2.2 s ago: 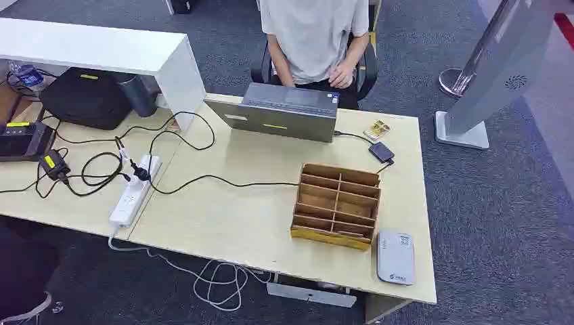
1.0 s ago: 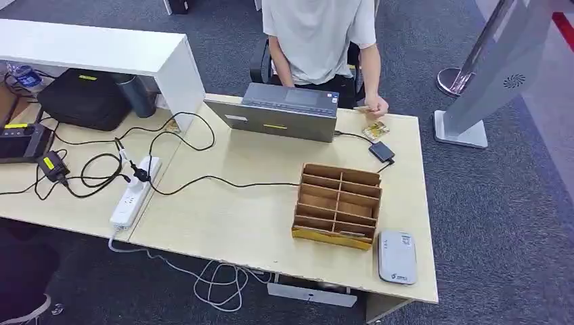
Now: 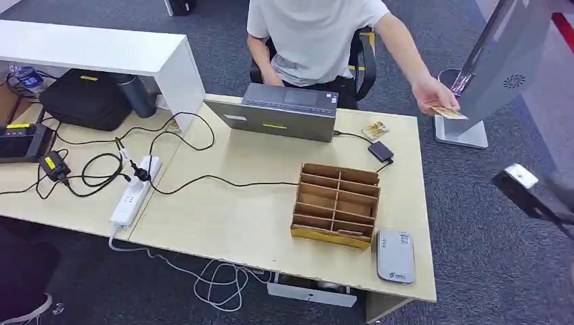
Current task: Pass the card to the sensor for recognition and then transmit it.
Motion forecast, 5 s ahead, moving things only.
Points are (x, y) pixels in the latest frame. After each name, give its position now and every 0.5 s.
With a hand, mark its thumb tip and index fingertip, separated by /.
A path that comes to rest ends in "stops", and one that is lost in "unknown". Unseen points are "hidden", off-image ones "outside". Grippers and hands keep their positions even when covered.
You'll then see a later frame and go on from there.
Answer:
yellow printed card: (449, 113) (447, 118) (433, 121) (420, 123) (430, 166) (447, 219) (424, 241) (392, 254) (391, 255) (405, 186) (420, 117)
robot hand: outside (440, 137)/(459, 71) (430, 134)/(442, 91) (420, 131)/(425, 112) (430, 171)/(435, 159) (446, 222)/(453, 214) (422, 242)/(425, 233) (387, 257)/(388, 246) (387, 259)/(387, 247) (402, 190)/(403, 177) (417, 122)/(419, 107)
human hand on the right: (448, 108)/(457, 110) (451, 110)/(459, 109) (429, 115)/(438, 115) (406, 120)/(416, 122) (402, 125)/(413, 129) (403, 129)/(415, 136) (402, 128)/(414, 136) (402, 128)/(414, 136) (403, 129)/(417, 138) (410, 120)/(419, 129) (418, 110)/(422, 119)

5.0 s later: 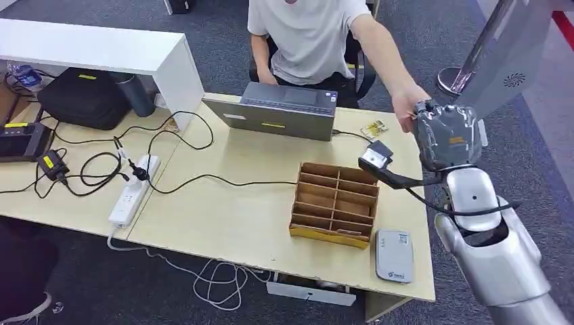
yellow printed card: (420, 117) (385, 120) (372, 122) (373, 126) stops
robot hand: (417, 122)/(419, 107) (392, 147)/(390, 99) (405, 211)/(406, 162) (394, 273)/(396, 224) (359, 278)/(358, 227) (355, 268)/(354, 217) (359, 258)/(359, 207) (361, 252)/(361, 200) (357, 247)/(358, 196) (350, 244)/(351, 192) (346, 247)/(346, 196)
human hand on the right: (418, 110)/(422, 119) (388, 111)/(394, 120) (369, 115)/(376, 125) (366, 120)/(371, 132) (367, 120)/(377, 133) (378, 122)/(388, 130) (391, 123)/(399, 127) (399, 124)/(406, 125) stops

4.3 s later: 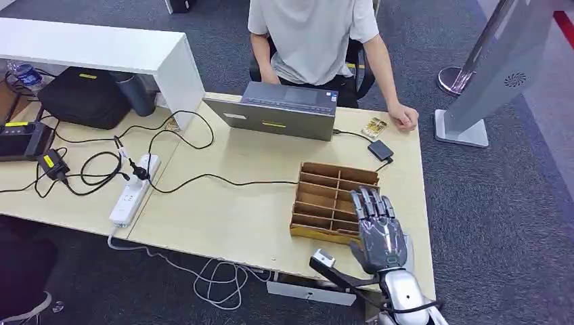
yellow printed card: (351, 235) (351, 235) (351, 235) (351, 235) hidden hidden hidden hidden hidden hidden (374, 118)
robot hand: (352, 242)/(353, 191) (348, 246)/(348, 194) (343, 249)/(343, 198) (342, 240)/(345, 215) (343, 236)/(343, 224) (343, 234)/(344, 221) (344, 231)/(345, 218) (360, 184)/(360, 169) (379, 126)/(378, 108) (390, 136)/(391, 98) (401, 146)/(404, 88)
human hand on the right: (399, 124)/(406, 125) (399, 124)/(406, 125) (399, 124)/(406, 125) (399, 124)/(406, 125) (399, 124)/(406, 125) (399, 124)/(406, 125) (398, 124)/(405, 125) (390, 127)/(391, 138) (379, 132)/(374, 154) (380, 121)/(380, 134) (380, 110)/(386, 115)

